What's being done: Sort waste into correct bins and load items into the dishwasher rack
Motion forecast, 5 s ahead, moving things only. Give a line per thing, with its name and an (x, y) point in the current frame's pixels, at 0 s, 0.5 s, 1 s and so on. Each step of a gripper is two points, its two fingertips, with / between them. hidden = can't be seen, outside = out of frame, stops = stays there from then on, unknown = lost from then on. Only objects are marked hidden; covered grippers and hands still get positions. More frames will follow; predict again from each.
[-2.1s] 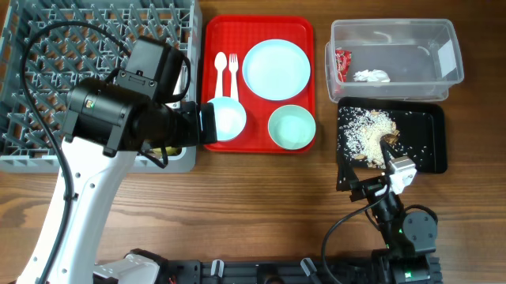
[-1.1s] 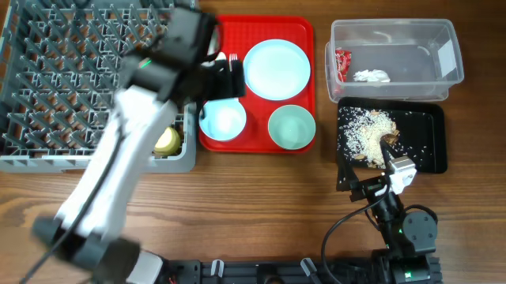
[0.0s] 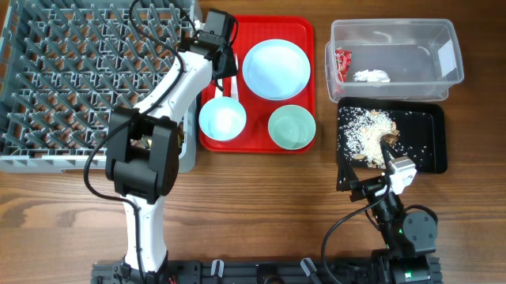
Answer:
white plastic spoon: (220, 76) (220, 76) (220, 76) (220, 76) (219, 75) (199, 71) (170, 71) hidden hidden hidden hidden
robot's left gripper: (209, 67)/(226, 64) (211, 75)/(227, 73) (214, 73)/(223, 73) (218, 75)/(218, 75) (222, 61)/(223, 61) (199, 51)/(200, 51) (167, 64)/(168, 64) (166, 64)/(205, 67) (220, 53)/(244, 55) (227, 84)/(244, 82) (226, 83)/(248, 80)

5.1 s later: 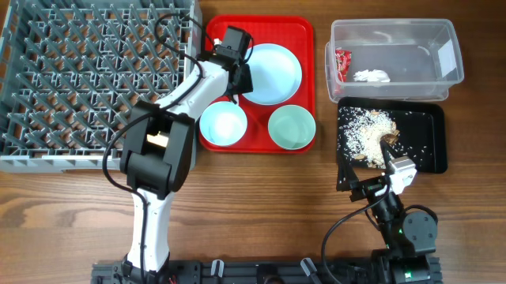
white plastic fork: (234, 80) (234, 80) (234, 80) (234, 80) (234, 80) (234, 80) (230, 78) (221, 72) (211, 67) (198, 69) (179, 85)
light blue plate: (268, 74) (268, 74) (268, 74) (268, 74) (272, 74) (281, 72) stops
robot's left gripper: (229, 85)/(246, 83) (220, 83)/(242, 79) (220, 72)/(227, 71) (224, 72)/(229, 72) (233, 77)/(238, 77) (222, 76)/(239, 74) (237, 78)/(248, 78) (234, 80)/(236, 80) (222, 63)/(222, 63) (176, 51)/(177, 51) (160, 65)/(182, 66)

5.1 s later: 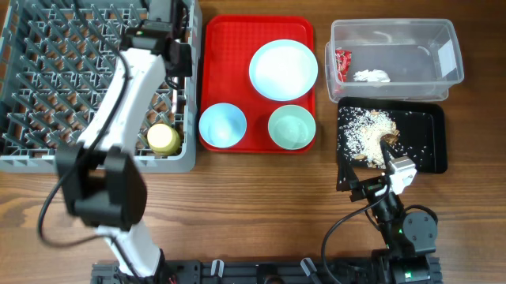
green bowl: (292, 127) (292, 127) (292, 127) (292, 127) (291, 126) (277, 120) (207, 94) (138, 68) (134, 74) (132, 80) (137, 81)
robot's left gripper: (156, 62)/(181, 63) (200, 86)/(231, 89) (228, 123)/(251, 122) (262, 127)/(279, 127) (270, 130)/(273, 130) (268, 127)/(268, 127) (203, 78)/(203, 78) (124, 68)/(124, 68) (124, 83)/(124, 83) (120, 80)/(120, 80) (126, 81)/(126, 81)

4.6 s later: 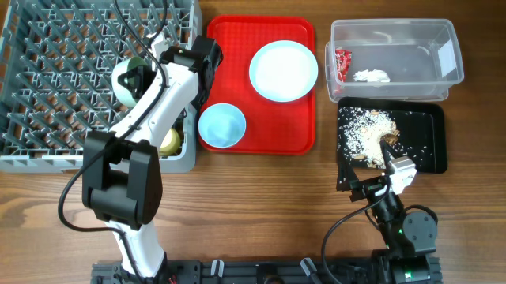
light blue bowl: (222, 125) (222, 125) (222, 125) (222, 125) (222, 125) (222, 125) (225, 125) (228, 124) (231, 124) (244, 124) (254, 124)
green bowl: (131, 81) (142, 81) (157, 89) (166, 99) stops
robot's left gripper: (119, 80)/(119, 80) (135, 83)/(135, 83) (144, 96)/(161, 100) (143, 92)/(175, 92) (199, 106)/(222, 106) (240, 119)/(240, 119) (252, 123)/(252, 123) (246, 121)/(246, 121) (247, 122)/(247, 122) (271, 127)/(272, 127) (236, 105)/(251, 106)

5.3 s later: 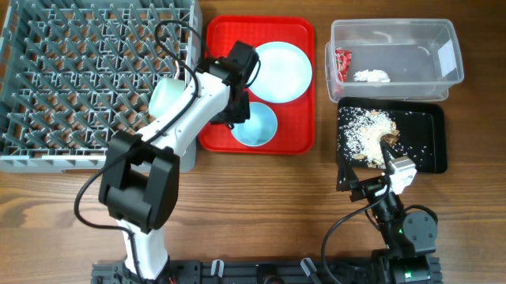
light blue bowl: (254, 124) (248, 117) (243, 109) (228, 80) (175, 61) (134, 47) (140, 49) (134, 45) (145, 48) (145, 50) (150, 54)
robot's left gripper: (222, 118)/(234, 117) (227, 122)/(236, 122) (231, 122)/(231, 122) (200, 74)/(200, 74) (121, 35)/(121, 35) (126, 45)/(126, 45) (130, 47)/(130, 47) (129, 37)/(129, 37) (138, 40)/(138, 40) (137, 42)/(137, 42) (139, 45)/(139, 45)

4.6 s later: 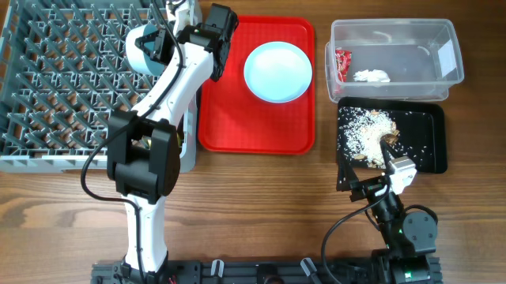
light blue plate: (277, 72) (277, 72) (277, 72) (277, 72) (277, 72) (277, 72) (277, 72) (277, 74) (265, 83) (251, 93) (256, 96)
light blue bowl: (145, 50) (152, 55) (159, 60) (166, 62) hidden (170, 61) stops
robot's left gripper: (137, 42)/(137, 42) (140, 45)/(140, 45) (160, 44)/(170, 50) (148, 33)/(176, 44) (156, 50)/(195, 57) (229, 76)/(259, 75) (246, 85)/(269, 85) (290, 93)/(311, 108) (260, 114)/(271, 120) (281, 111)/(297, 122) (281, 104)/(291, 108)

